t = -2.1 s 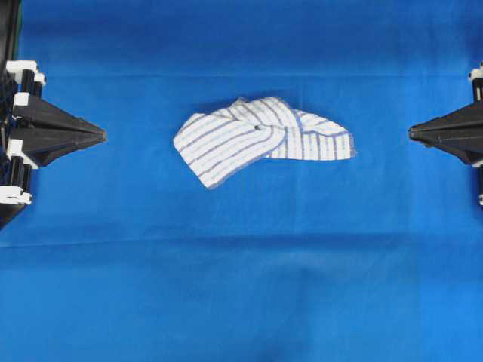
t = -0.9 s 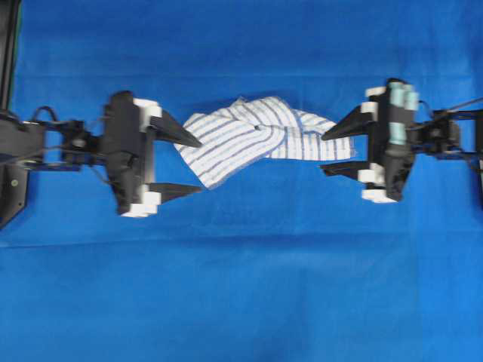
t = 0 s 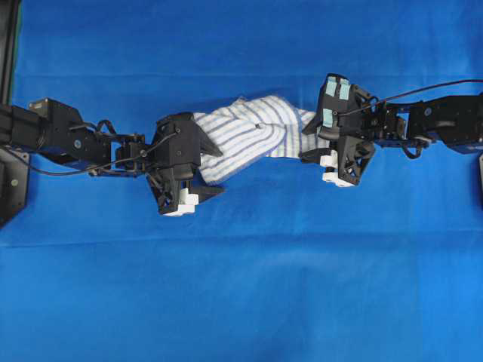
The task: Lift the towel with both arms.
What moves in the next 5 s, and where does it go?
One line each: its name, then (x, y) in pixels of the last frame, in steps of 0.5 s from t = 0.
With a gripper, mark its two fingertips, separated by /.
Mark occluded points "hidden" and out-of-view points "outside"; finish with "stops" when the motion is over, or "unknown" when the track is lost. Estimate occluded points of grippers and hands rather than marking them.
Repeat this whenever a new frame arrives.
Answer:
white towel with blue stripes: (255, 137) (255, 134) (252, 128) (248, 122) (248, 95) (249, 84) (250, 96) (252, 115) (253, 126) stops
robot's left gripper: (218, 154)/(220, 196) (213, 168)/(213, 171) (203, 149)/(204, 153) (191, 116)/(191, 120) (172, 81)/(173, 86) (166, 74)/(167, 79) (158, 34)/(161, 111) (176, 68)/(180, 134) (195, 109)/(200, 163) (200, 118)/(207, 164) (202, 117)/(210, 160)
robot's right gripper: (303, 161)/(310, 122) (304, 148)/(307, 134) (303, 130)/(306, 115) (306, 93)/(309, 75) (318, 41)/(323, 18) (322, 28)/(327, 4) (316, 50)/outside (311, 88)/(323, 26) (300, 144)/(309, 95) (288, 174)/(295, 131) (283, 181)/(291, 140)

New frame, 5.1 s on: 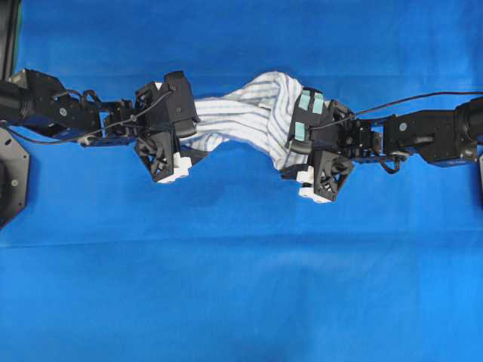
white towel with blue stripes: (253, 126) (254, 124) (250, 121) (250, 128) (244, 94) (241, 80) (240, 107) (238, 150) stops
robot's left gripper: (202, 118)/(210, 160) (199, 139)/(200, 143) (197, 130)/(198, 135) (183, 116)/(184, 121) (170, 89)/(171, 95) (163, 74)/(164, 80) (151, 44)/(155, 95) (158, 66)/(162, 131) (178, 129)/(178, 184) (184, 157)/(184, 206) (186, 164)/(187, 208)
robot's right gripper: (282, 181)/(290, 141) (284, 166)/(287, 151) (287, 154)/(290, 137) (308, 111)/(312, 91) (324, 63)/(329, 38) (329, 47)/(334, 20) (324, 66)/outside (320, 89)/(333, 24) (299, 165)/(304, 110) (290, 196)/(292, 149) (284, 200)/(286, 159)

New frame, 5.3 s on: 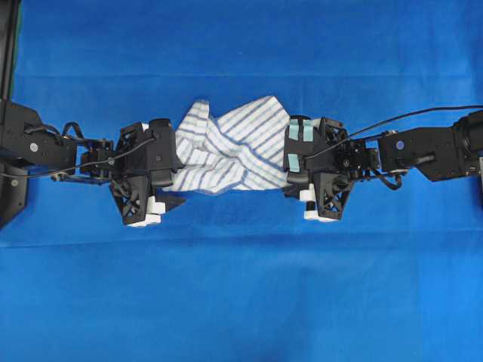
white towel with blue stripes: (238, 149) (234, 145) (230, 140) (223, 118) (223, 80) (238, 86) (286, 148) stops
robot's left gripper: (185, 166)/(186, 205) (182, 181)/(182, 187) (179, 149)/(179, 156) (151, 100)/(152, 108) (124, 57)/(124, 67) (128, 42)/(128, 73) (126, 15)/(127, 96) (187, 75)/(190, 143) (220, 113)/(225, 169) (234, 144)/(236, 192) (231, 159)/(232, 198)
robot's right gripper: (284, 197)/(285, 161) (285, 174)/(287, 161) (287, 143)/(289, 127) (298, 91)/(302, 70) (328, 32)/(333, 5) (330, 30)/(335, 2) (327, 60)/outside (331, 129)/(340, 65) (342, 175)/(349, 125) (335, 202)/(338, 158) (330, 208)/(333, 167)

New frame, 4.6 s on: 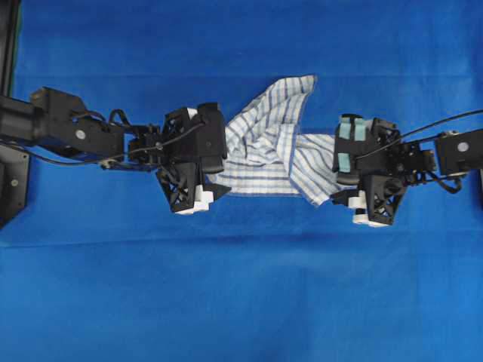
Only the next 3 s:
white towel with blue stripes: (288, 149) (286, 147) (285, 144) (274, 122) (263, 99) (255, 85) (251, 84)
robot's left gripper: (233, 149)/(235, 195) (231, 164)/(232, 193) (221, 174)/(222, 179) (208, 146)/(208, 152) (174, 100)/(174, 107) (145, 72)/(145, 80) (143, 61)/(143, 84)
robot's right gripper: (332, 205)/(335, 161) (330, 207)/(333, 167) (330, 188)/(332, 173) (323, 157)/(326, 139) (323, 90)/(327, 66) (326, 50)/(330, 21) (324, 50)/(329, 18)

